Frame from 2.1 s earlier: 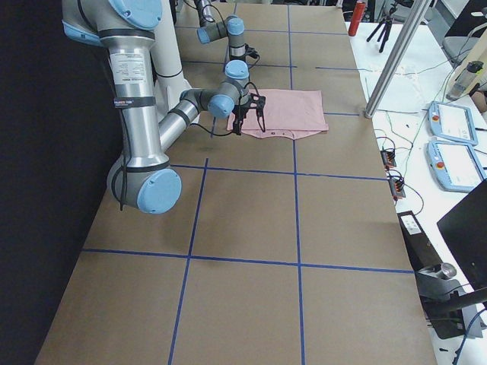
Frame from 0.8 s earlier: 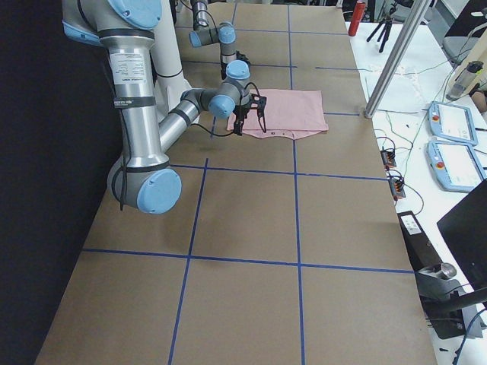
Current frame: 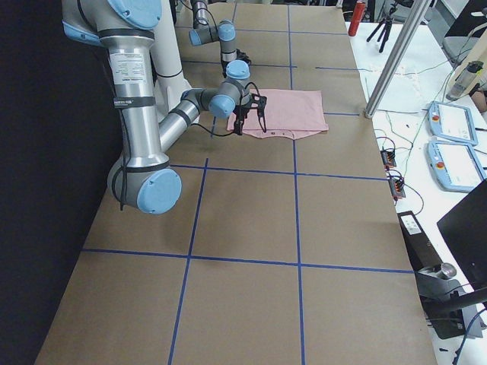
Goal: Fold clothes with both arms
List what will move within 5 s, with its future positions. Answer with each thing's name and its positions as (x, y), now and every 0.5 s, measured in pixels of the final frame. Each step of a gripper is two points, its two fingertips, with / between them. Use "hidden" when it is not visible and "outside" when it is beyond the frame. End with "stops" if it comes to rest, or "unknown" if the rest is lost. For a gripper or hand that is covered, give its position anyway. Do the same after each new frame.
robot's right gripper: (245, 119)/(240, 135) (247, 116)/(240, 131) (243, 116)/(235, 128) (238, 117)/(230, 128) (238, 120)/(231, 130) (237, 122)/(230, 133) (238, 119)/(231, 131) (238, 120)/(231, 131) (237, 121)/(231, 132) (235, 126)/(233, 130) (236, 124)/(235, 126)

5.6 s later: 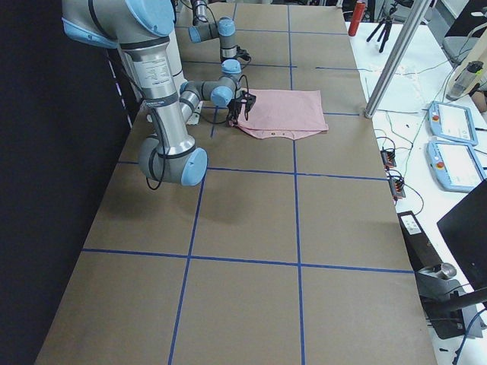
pink cloth garment: (279, 112) (271, 111) (267, 111) (272, 112) (277, 114) (283, 115) (289, 116) stops
robot's left gripper: (232, 90)/(232, 91) (222, 87)/(222, 87) (219, 85)/(219, 86) (245, 78)/(245, 78) (256, 82)/(256, 82) (284, 85)/(285, 85) (301, 76)/(308, 79) (305, 69)/(313, 73) (311, 41)/(316, 46) (308, 13)/(309, 21) (298, 0)/(293, 7)
robot's right gripper: (236, 124)/(235, 124) (226, 118)/(226, 119) (228, 116)/(227, 117) (253, 114)/(252, 114) (265, 117)/(265, 117) (291, 119)/(290, 120) (319, 121)/(315, 128) (331, 118)/(323, 132) (347, 137)/(344, 152) (340, 180)/(344, 200) (313, 208)/(321, 233)

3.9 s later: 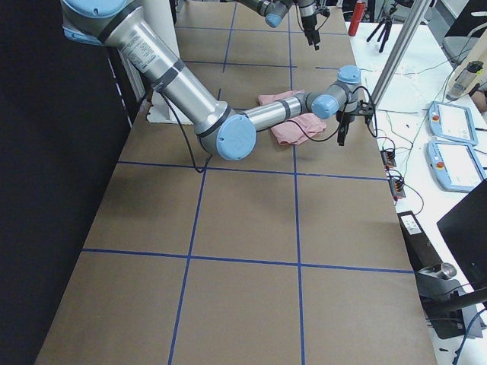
robot's left gripper: (310, 48)/(316, 53) (310, 17)/(310, 25) (300, 2)/(297, 9) outside/(283, 5) (283, 0)/(278, 7) (279, 1)/(273, 8) stops
robot's right gripper: (345, 130)/(340, 145) (342, 172)/(346, 191) (319, 204)/(327, 228) (304, 214)/(313, 240) (295, 223)/(302, 249) (294, 225)/(298, 251) (285, 232)/(288, 259) (279, 237)/(280, 264) stops

